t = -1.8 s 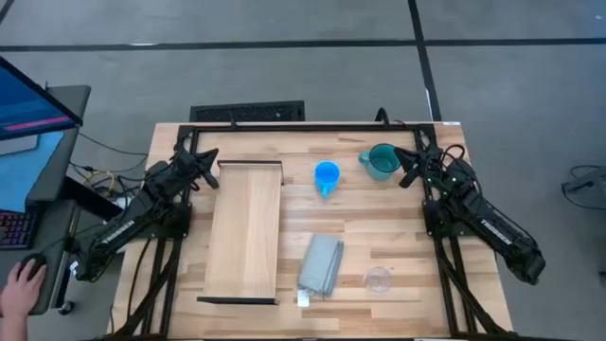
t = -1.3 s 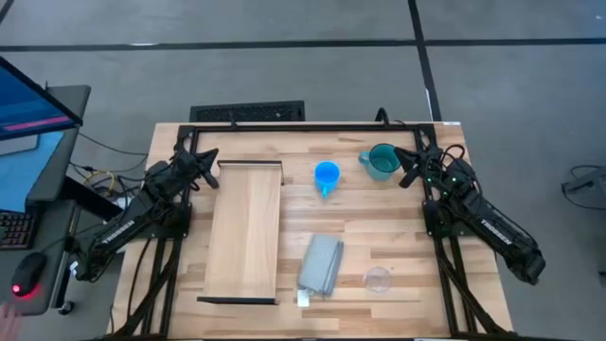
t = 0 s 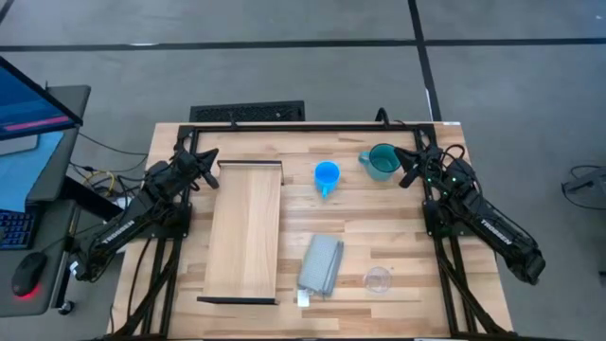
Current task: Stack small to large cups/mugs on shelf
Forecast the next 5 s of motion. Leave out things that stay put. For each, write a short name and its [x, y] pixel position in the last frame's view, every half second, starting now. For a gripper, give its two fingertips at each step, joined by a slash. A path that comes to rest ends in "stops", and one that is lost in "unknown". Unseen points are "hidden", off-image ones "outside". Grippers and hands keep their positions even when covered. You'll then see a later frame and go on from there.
robot's left gripper: [219, 150]/[219, 150] [219, 150]/[219, 150] [219, 150]/[219, 150] [219, 150]/[219, 150] [219, 150]/[219, 150] [212, 143]/[216, 145] [204, 138]/[211, 147] [202, 146]/[204, 157] [226, 145]/[226, 157] [244, 160]/[241, 173] [265, 175]/[262, 189]

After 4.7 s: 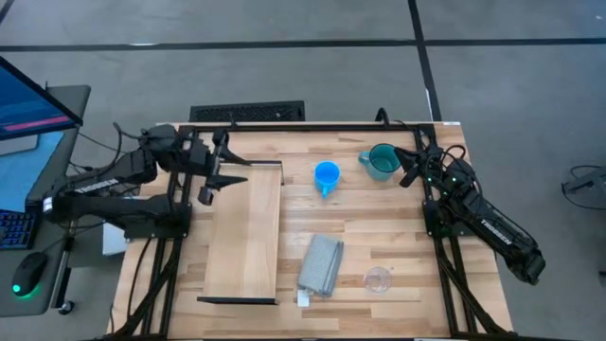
robot's left gripper: [251, 165]/[248, 178] [276, 179]/[273, 192] [281, 175]/[279, 188] [293, 197]/[290, 210] [316, 203]/[312, 215] [338, 203]/[334, 215] [343, 206]/[340, 219] [342, 194]/[341, 207] [329, 164]/[329, 176] [293, 143]/[294, 154] [260, 134]/[263, 145]

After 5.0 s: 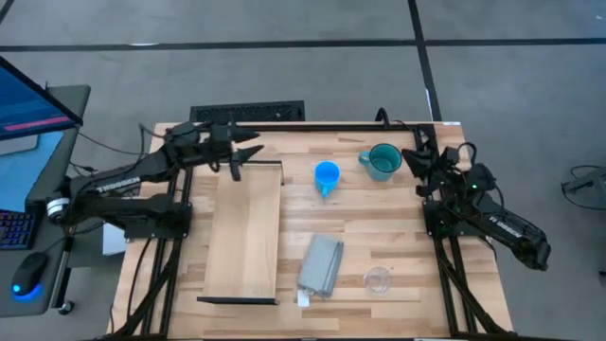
robot's left gripper: [260, 134]/[263, 145] [240, 138]/[244, 148] [235, 135]/[240, 144] [236, 136]/[241, 145] [236, 137]/[241, 146] [236, 138]/[241, 147] [237, 139]/[241, 148] [237, 139]/[241, 148] [237, 140]/[241, 149] [237, 144]/[242, 153] [237, 145]/[242, 154]
robot's right gripper: [402, 152]/[402, 149] [399, 156]/[399, 149] [406, 144]/[407, 138] [409, 149]/[410, 139] [390, 160]/[391, 148] [376, 187]/[374, 175] [375, 194]/[374, 183] [380, 218]/[378, 207] [383, 248]/[380, 237] [381, 264]/[378, 253] [375, 278]/[372, 266]

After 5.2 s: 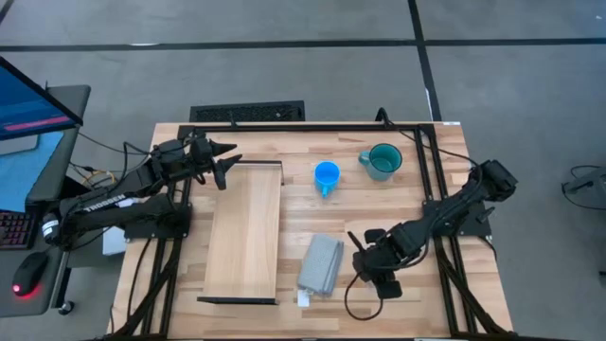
clear plastic cup: hidden hidden hidden [378, 279] [377, 278] [371, 265] [363, 245] [346, 209] [335, 200] [327, 189] [313, 194]
robot's right gripper: [375, 279]/[372, 267] [373, 276]/[371, 265] [373, 276]/[370, 265] [371, 277]/[369, 268] [372, 273]/[372, 272] [377, 266]/[377, 266] [369, 244]/[368, 243] [350, 209]/[350, 209] [339, 197]/[339, 196] [330, 182]/[330, 182] [315, 183]/[315, 183]

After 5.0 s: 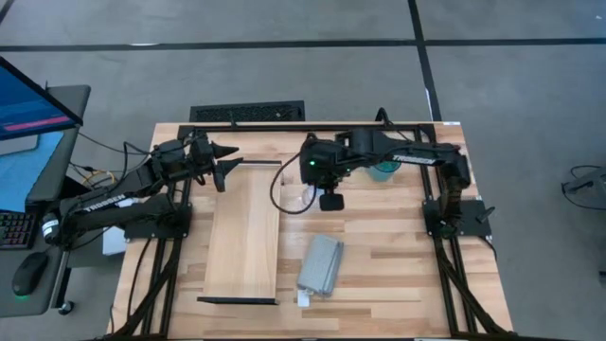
clear plastic cup: [313, 194] [297, 190] [302, 203] [305, 199] [305, 173] [301, 140] [303, 149] [301, 152] [301, 151] [302, 151] [300, 158]
robot's right gripper: [315, 183]/[315, 183] [297, 179]/[297, 179] [308, 197]/[308, 197] [305, 202]/[305, 202] [305, 155]/[305, 155] [304, 131]/[304, 131] [305, 146]/[305, 146] [304, 149]/[304, 149] [304, 149]/[304, 149] [306, 150]/[306, 150] [307, 157]/[307, 157]

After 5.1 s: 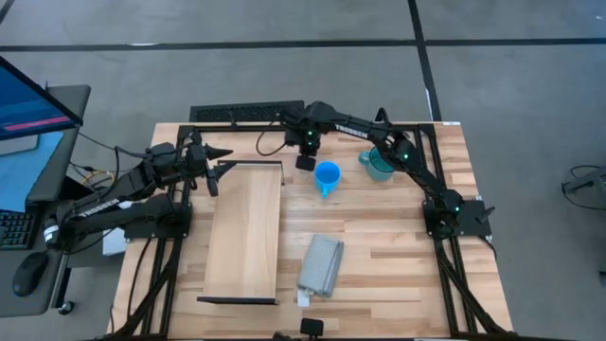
robot's left gripper: [233, 151]/[237, 161] [233, 151]/[237, 161] [233, 151]/[237, 161] [233, 151]/[237, 161] [233, 151]/[237, 161] [232, 149]/[236, 159] [219, 126]/[224, 137] [226, 104]/[229, 114] [244, 93]/[245, 102] [248, 94]/[250, 103] [248, 93]/[250, 102]
robot's right gripper: [305, 157]/[305, 156] [301, 156]/[302, 154] [294, 153]/[295, 151] [287, 150]/[288, 148] [287, 144]/[288, 139] [295, 129]/[298, 121] [308, 112]/[312, 104] [306, 121]/[309, 113] [320, 115]/[323, 107] [322, 110]/[324, 104] [348, 126]/[349, 122]

